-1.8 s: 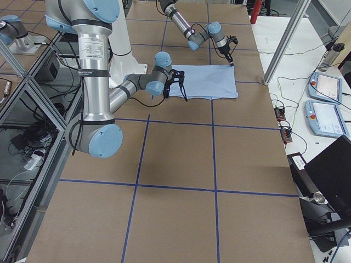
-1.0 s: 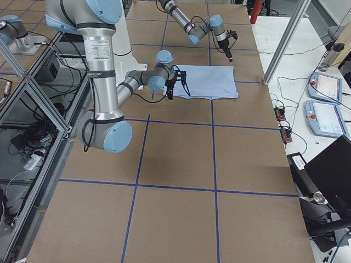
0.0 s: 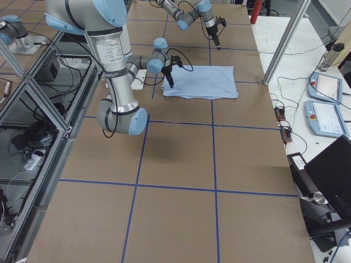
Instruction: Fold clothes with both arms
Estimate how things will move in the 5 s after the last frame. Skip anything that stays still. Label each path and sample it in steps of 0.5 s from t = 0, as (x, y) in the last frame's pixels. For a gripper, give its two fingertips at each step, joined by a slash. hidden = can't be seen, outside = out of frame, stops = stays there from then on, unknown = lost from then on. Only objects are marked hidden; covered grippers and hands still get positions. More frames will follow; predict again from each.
light blue garment: (200, 82) (200, 82) (200, 82) (200, 82) (200, 82) (199, 83) (197, 85) (195, 87) stops
robot's left gripper: (216, 46)/(218, 51) (215, 47)/(217, 52) (215, 47)/(217, 52) (215, 47)/(217, 52) (215, 47)/(217, 52) (214, 48)/(217, 52) (214, 48)/(216, 53) (215, 49)/(217, 54) (215, 50)/(217, 55) (203, 53)/(206, 56) (172, 57)/(176, 61)
robot's right gripper: (167, 80)/(172, 88) (166, 86)/(170, 91) (166, 90)/(168, 92) (167, 90)/(168, 92) (167, 91)/(168, 92) (169, 92)/(169, 92) (169, 95)/(169, 95) (160, 102)/(160, 103) (165, 94)/(167, 101) (171, 86)/(174, 95) (172, 82)/(174, 92)

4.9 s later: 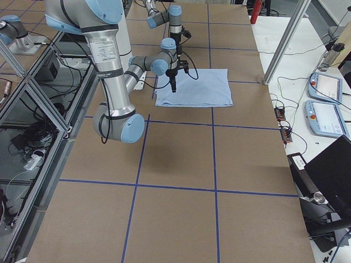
robot's left gripper: (175, 56)/(180, 60) (163, 65)/(168, 70) (161, 68)/(166, 73) (159, 69)/(163, 73) (159, 70)/(162, 73) (159, 70)/(162, 73) (160, 71)/(162, 73) (161, 71)/(161, 71) stops
robot's right gripper: (172, 83)/(174, 92) (173, 82)/(174, 92) (173, 82)/(175, 92) (173, 82)/(175, 92) (174, 82)/(175, 92) (174, 82)/(176, 92) (175, 82)/(176, 92) (175, 82)/(176, 92) (170, 82)/(167, 91) (162, 84)/(156, 92) (161, 87)/(155, 95)

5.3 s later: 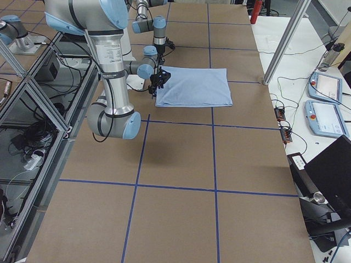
light blue garment: (193, 88) (193, 88) (193, 88) (193, 88) (193, 88) (193, 88) (193, 88) (193, 87) (193, 87) (190, 86) (185, 85)
robot's left gripper: (160, 70)/(160, 70) (160, 70)/(160, 70) (160, 70)/(160, 70) (160, 70)/(160, 70) (160, 70)/(160, 70) (160, 70)/(160, 70) (160, 70)/(160, 70) (160, 70)/(160, 70) (160, 68)/(160, 68) (157, 63)/(157, 63) (154, 60)/(154, 61)
robot's right gripper: (162, 89)/(155, 96) (162, 88)/(155, 96) (163, 88)/(156, 96) (162, 89)/(155, 97) (161, 90)/(154, 97) (161, 91)/(155, 97) (159, 91)/(157, 93) (162, 91)/(161, 91) (162, 89)/(162, 89) (153, 82)/(153, 82) (152, 79)/(152, 79)

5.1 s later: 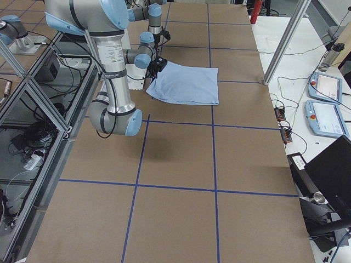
light blue garment: (185, 84) (191, 85) (196, 85) (199, 86) (202, 87) stops
robot's left gripper: (154, 60)/(154, 61) (170, 59)/(170, 59) (202, 62)/(202, 63) (218, 62)/(222, 64) (218, 60)/(224, 63) (218, 64)/(224, 66) (219, 70)/(222, 74) (221, 72)/(222, 76) (218, 76)/(218, 78) stops
robot's right gripper: (154, 79)/(154, 79) (173, 78)/(173, 79) (200, 84)/(200, 84) (223, 92)/(222, 95) (227, 85)/(224, 94) (232, 88)/(232, 97) (238, 88)/(237, 99) (238, 90)/(237, 100) stops

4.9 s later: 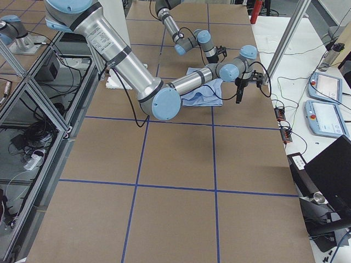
light blue garment: (203, 87) (203, 87) (207, 85) (212, 82) (217, 78) (222, 74) stops
robot's left gripper: (220, 76)/(220, 77) (220, 76)/(220, 77) (223, 72)/(223, 72) (228, 66)/(228, 66) (233, 59)/(233, 59) (235, 55)/(235, 55) (238, 50)/(238, 56) (235, 44)/(235, 51) (232, 42)/(232, 49) stops
robot's right gripper: (238, 92)/(237, 103) (238, 93)/(237, 104) (238, 94)/(237, 104) (238, 95)/(236, 106) (237, 96)/(236, 106) (237, 96)/(236, 107) (235, 95)/(235, 106) (230, 89)/(231, 98) (229, 82)/(232, 90) (226, 81)/(229, 87) (227, 82)/(229, 86)

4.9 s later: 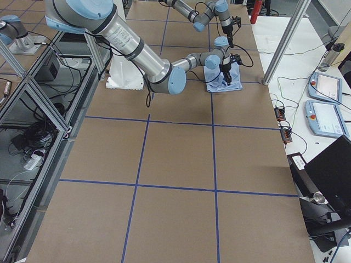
robot's left gripper: (232, 42)/(232, 48) (232, 42)/(232, 48) (232, 42)/(232, 48) (232, 42)/(232, 49) (232, 42)/(232, 49) (232, 42)/(232, 49) (231, 40)/(231, 47) (228, 35)/(228, 40) stops
robot's right gripper: (227, 82)/(229, 85) (227, 83)/(229, 86) (228, 85)/(228, 85) (233, 87)/(233, 87) (241, 90)/(241, 90) (242, 87)/(245, 90) (241, 85)/(246, 92) (238, 88)/(243, 95) (239, 79)/(243, 87) (239, 73)/(242, 81) (236, 73)/(239, 81)

